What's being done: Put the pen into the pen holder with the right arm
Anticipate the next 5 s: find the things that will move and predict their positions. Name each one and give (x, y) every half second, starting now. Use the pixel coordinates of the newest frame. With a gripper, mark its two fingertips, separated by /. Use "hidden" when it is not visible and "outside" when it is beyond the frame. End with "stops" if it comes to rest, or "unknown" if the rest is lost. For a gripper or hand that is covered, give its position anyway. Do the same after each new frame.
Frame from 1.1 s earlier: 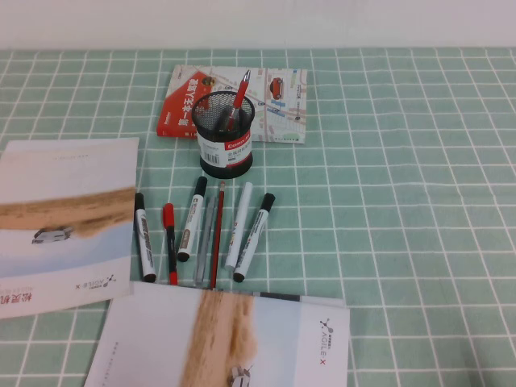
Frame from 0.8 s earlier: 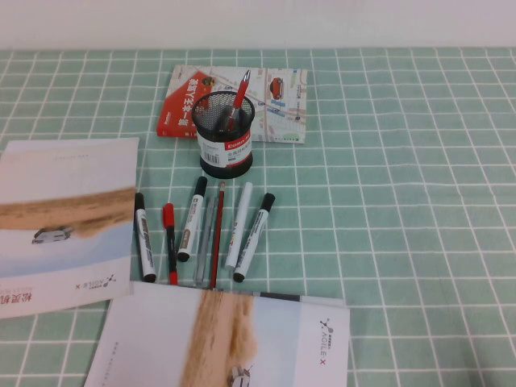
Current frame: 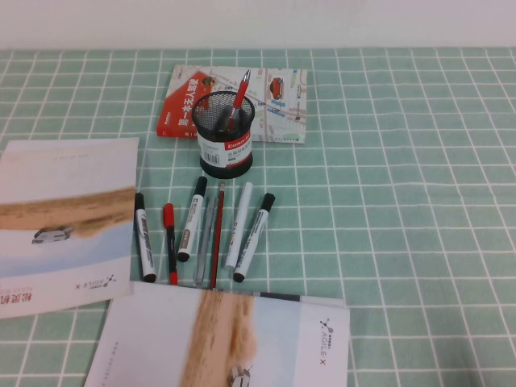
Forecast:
white marker with black cap: (254, 237) (254, 237) (254, 237) (254, 237) (254, 237) (254, 237) (267, 231) (280, 225) (246, 130) (220, 66) (227, 82)
black robot gripper: outside outside outside outside outside (244, 231)/(271, 233) (257, 224)/(279, 223) (271, 216)/(286, 214) (238, 129)/(251, 125) (214, 67)/(226, 61) (220, 72)/(233, 67)

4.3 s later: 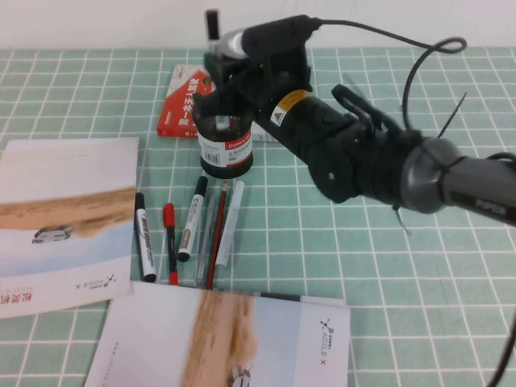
white marker with black cap: (218, 60) (224, 76) (231, 92) (237, 108) (239, 110) stops
black robot gripper: (211, 65)/(223, 59) (217, 70)/(230, 65) (224, 76)/(238, 70) (230, 81)/(245, 76) (290, 113)/(303, 105) (351, 145)/(360, 134) outside outside outside outside outside

